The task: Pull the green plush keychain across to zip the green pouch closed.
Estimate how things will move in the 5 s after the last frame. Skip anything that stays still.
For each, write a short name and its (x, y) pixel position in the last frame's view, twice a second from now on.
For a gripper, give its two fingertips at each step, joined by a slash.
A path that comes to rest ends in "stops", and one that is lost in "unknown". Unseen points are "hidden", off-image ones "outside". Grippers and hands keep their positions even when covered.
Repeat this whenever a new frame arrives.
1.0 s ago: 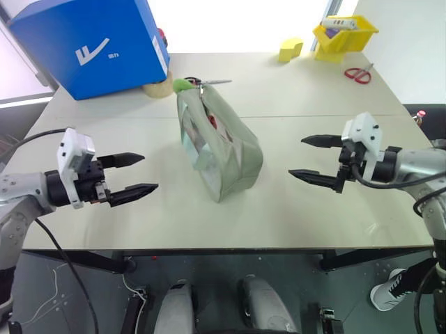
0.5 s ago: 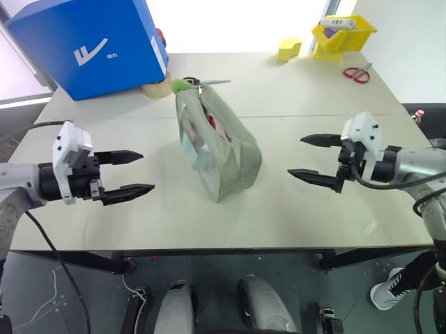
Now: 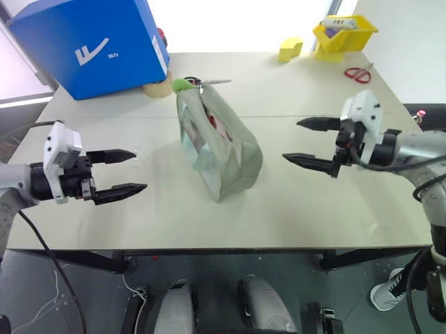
green pouch with clear window: (219, 143) (213, 143) (216, 137) (218, 131) (226, 149) (225, 156) (224, 156) (224, 154) stops
green plush keychain: (183, 87) (176, 86) (167, 82) (158, 77) (160, 138) (159, 152) (158, 150) (158, 147) (157, 146) (156, 141) (169, 134)
left gripper: (137, 155)/(148, 185) (134, 141)/(144, 172) (131, 126)/(142, 158) (127, 111)/(139, 143) (128, 107)/(140, 141) (132, 112)/(145, 144) (134, 114)/(146, 146) (137, 115)/(148, 147) (143, 129)/(153, 160) (153, 145)/(155, 154) (158, 144)/(160, 150)
right gripper: (296, 123)/(282, 155) (223, 104)/(204, 124) (225, 108)/(213, 122) (227, 113)/(221, 119) (233, 136)/(229, 144) (234, 147)/(228, 158) (239, 143)/(234, 157) (271, 131)/(270, 163) (277, 139)/(274, 153) (276, 140)/(272, 147) (274, 140)/(271, 147)

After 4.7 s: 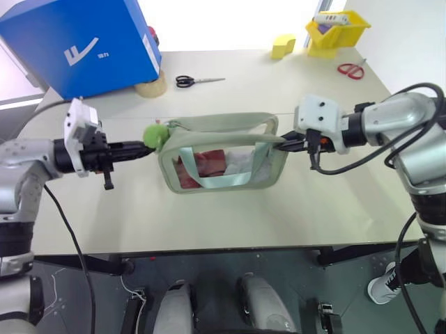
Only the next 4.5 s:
green plush keychain: (157, 136) (177, 132) (196, 128) (212, 125) (217, 126) (222, 127) (273, 124) (317, 130) (294, 175) hidden
left gripper: (155, 145)/(156, 149) (160, 144)/(162, 151) (166, 143)/(168, 153) (171, 142)/(174, 150) (174, 142)/(177, 148) (176, 143)/(179, 148) (174, 144)/(177, 150) (172, 146)/(175, 151) (171, 146)/(175, 155) (170, 138)/(177, 168)
right gripper: (275, 140)/(272, 147) (274, 140)/(270, 147) (272, 140)/(269, 147) (273, 140)/(269, 150) (250, 131)/(248, 141) (221, 121)/(220, 129) (275, 118)/(274, 121) (323, 123)/(321, 126) (301, 162)/(296, 170) (314, 126)/(300, 154)

